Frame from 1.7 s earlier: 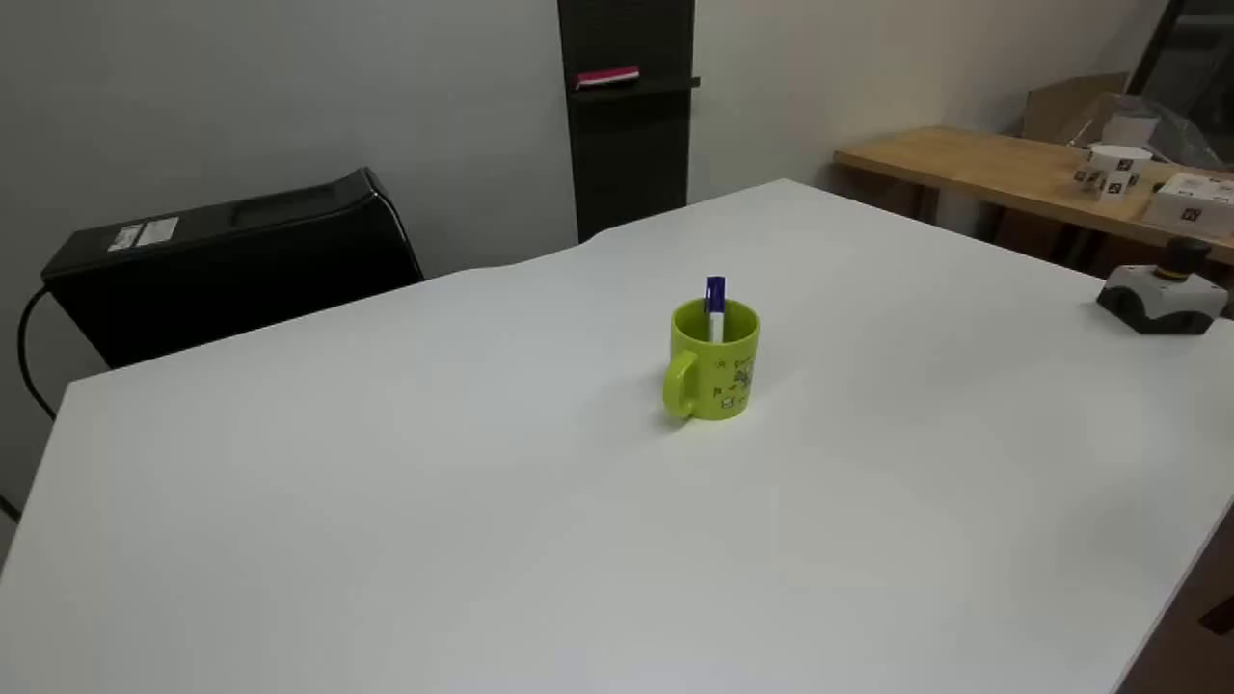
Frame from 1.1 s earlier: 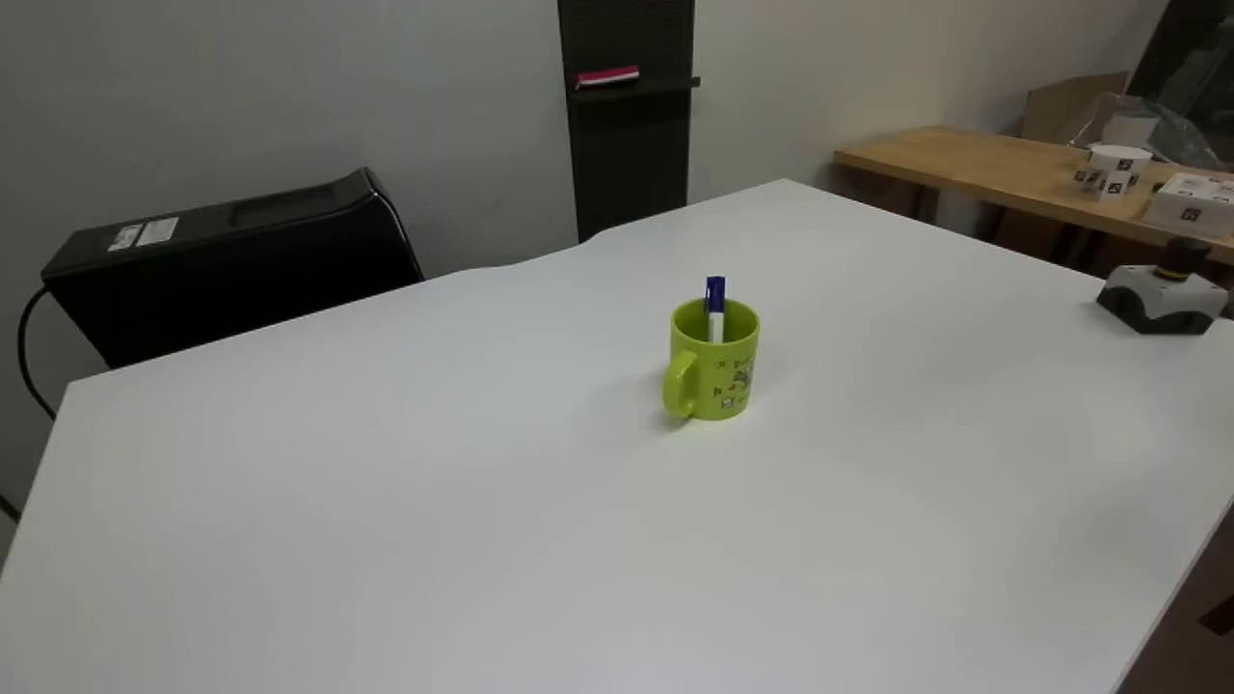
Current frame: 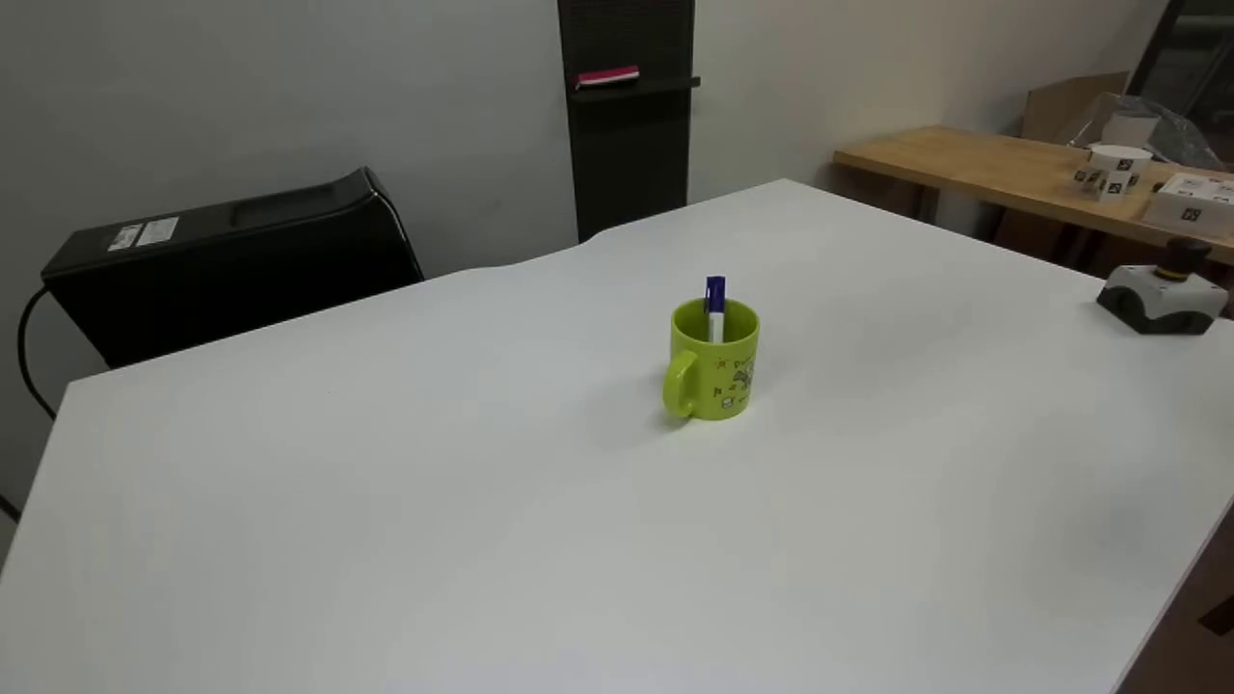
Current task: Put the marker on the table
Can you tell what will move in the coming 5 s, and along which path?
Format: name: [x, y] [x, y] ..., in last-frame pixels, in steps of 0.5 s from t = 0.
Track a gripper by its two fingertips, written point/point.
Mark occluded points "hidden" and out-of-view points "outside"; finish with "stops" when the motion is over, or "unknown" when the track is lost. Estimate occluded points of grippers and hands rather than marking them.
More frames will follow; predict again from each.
gripper: outside [1010, 1]/[960, 27] [904, 46]/[860, 56] [836, 64]/[797, 69] [829, 67]/[791, 72] [809, 138]/[771, 146] [792, 189]/[755, 200] [765, 208]/[729, 217] [724, 226]/[690, 232] [726, 253]/[693, 258] [735, 265]/[703, 269]

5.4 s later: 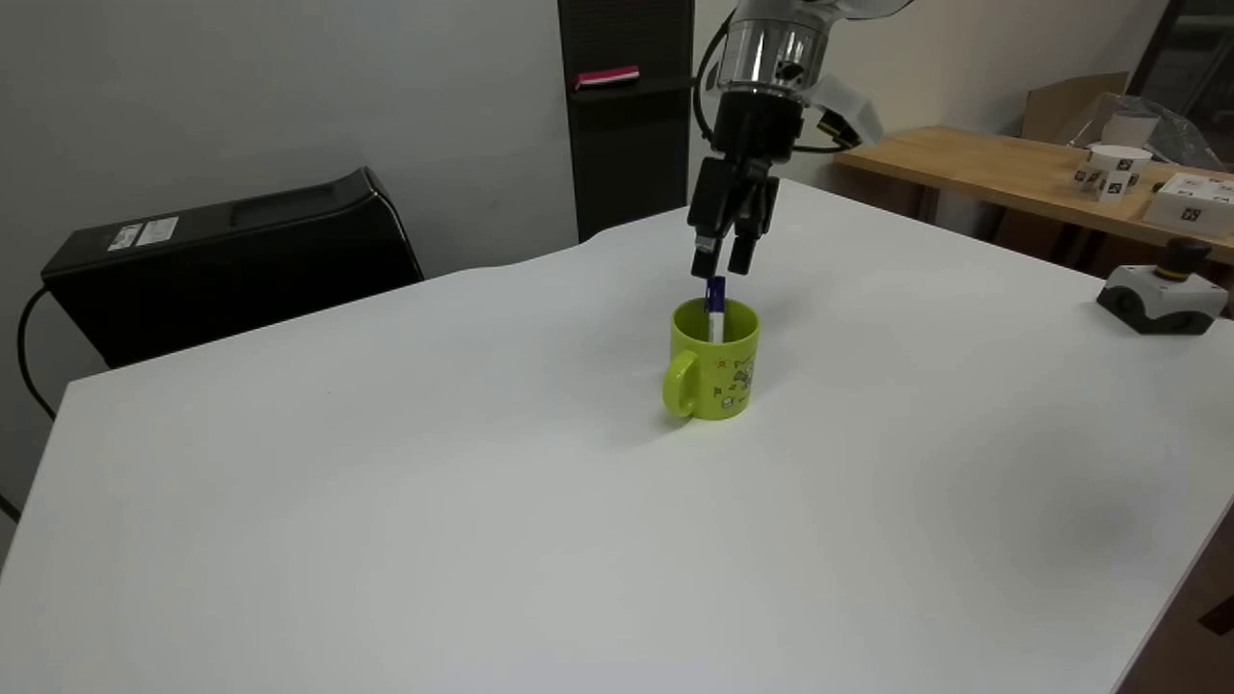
white marker with blue cap: [715, 337] [715, 337] [718, 337] [725, 332] [723, 288] [721, 243] [730, 208] [771, 200] [808, 198] [820, 234] [831, 276]
gripper: [737, 275]/[705, 280] [736, 285]/[707, 291] [726, 296]/[714, 299] [719, 294]/[713, 295] [727, 268]/[719, 269] [721, 209]/[712, 209] [716, 154]/[706, 154] [758, 142]/[749, 143] [804, 159]/[794, 161] [816, 196]/[807, 199] [826, 237]/[818, 241]

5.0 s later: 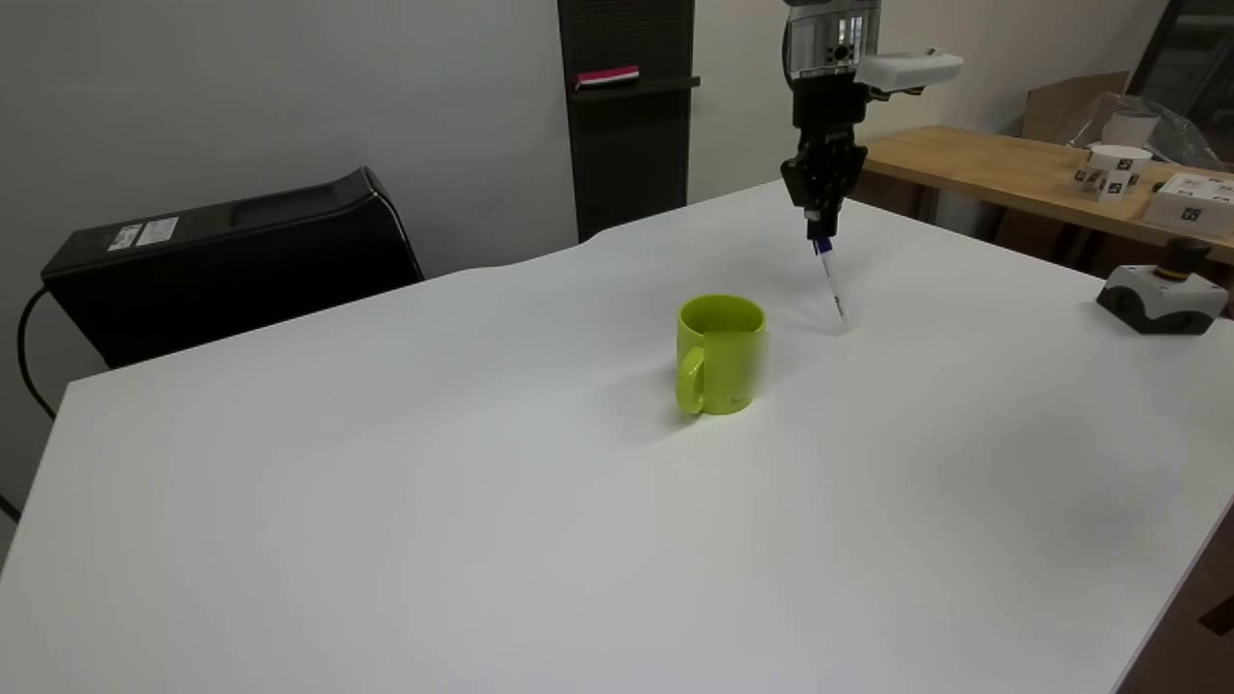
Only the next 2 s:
white marker with blue cap: [831, 276] [842, 293] [845, 307] stops
gripper: [826, 237]/[818, 241] [830, 258]/[821, 262] [840, 257]/[818, 268] [844, 222]/[804, 240] [837, 142]/[791, 156]

